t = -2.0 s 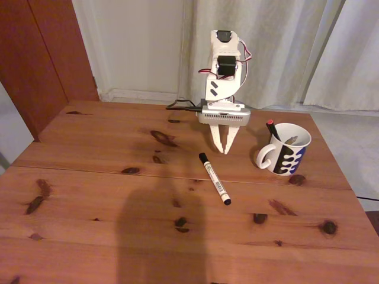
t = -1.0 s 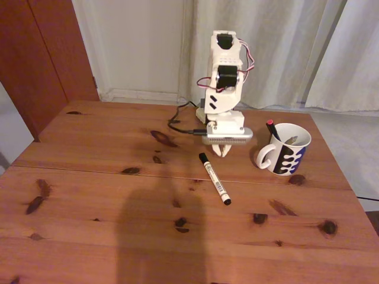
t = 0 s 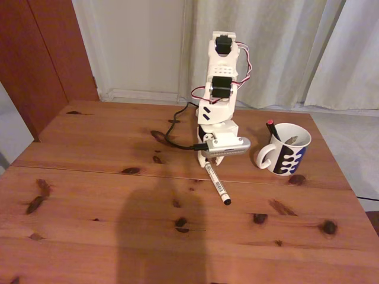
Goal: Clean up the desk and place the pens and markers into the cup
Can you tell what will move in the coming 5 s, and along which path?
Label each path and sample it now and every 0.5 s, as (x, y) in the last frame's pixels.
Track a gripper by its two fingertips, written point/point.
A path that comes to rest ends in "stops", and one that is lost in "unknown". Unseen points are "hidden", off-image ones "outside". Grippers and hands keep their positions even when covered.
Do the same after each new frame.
white marker with black cap: (215, 179) (215, 179) (214, 179) (214, 182) (210, 176) (224, 128) (274, 91) (292, 88) (292, 96) (290, 111) (288, 121)
white robot gripper: (203, 167)/(217, 164) (200, 176)/(216, 173) (201, 175)/(216, 172) (205, 176)/(216, 176) (206, 174)/(216, 175) (224, 139)/(232, 136) (272, 108)/(281, 102) (288, 104)/(297, 97) (289, 111)/(298, 104) (286, 124)/(295, 117) (283, 133)/(293, 126)

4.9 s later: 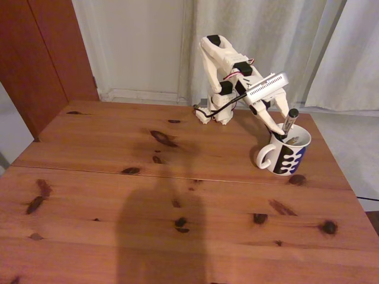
white marker with black cap: (288, 124) (288, 112) (292, 91) (295, 98) (298, 104) (304, 104) (311, 102) (307, 108) (298, 122) (288, 144) (288, 144)
white robot gripper: (283, 134)/(293, 127) (284, 125)/(293, 119) (290, 107)/(299, 100) (287, 114)/(295, 109) (286, 120)/(293, 116) (292, 119)/(299, 116) (300, 117)/(305, 114) (296, 122)/(301, 119) (292, 126)/(297, 123) (278, 120)/(284, 117) (257, 114)/(261, 114)

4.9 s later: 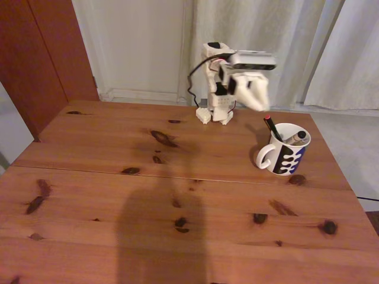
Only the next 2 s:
white robot gripper: (263, 110)/(268, 109) (231, 130)/(235, 130) (214, 142)/(217, 143) stops

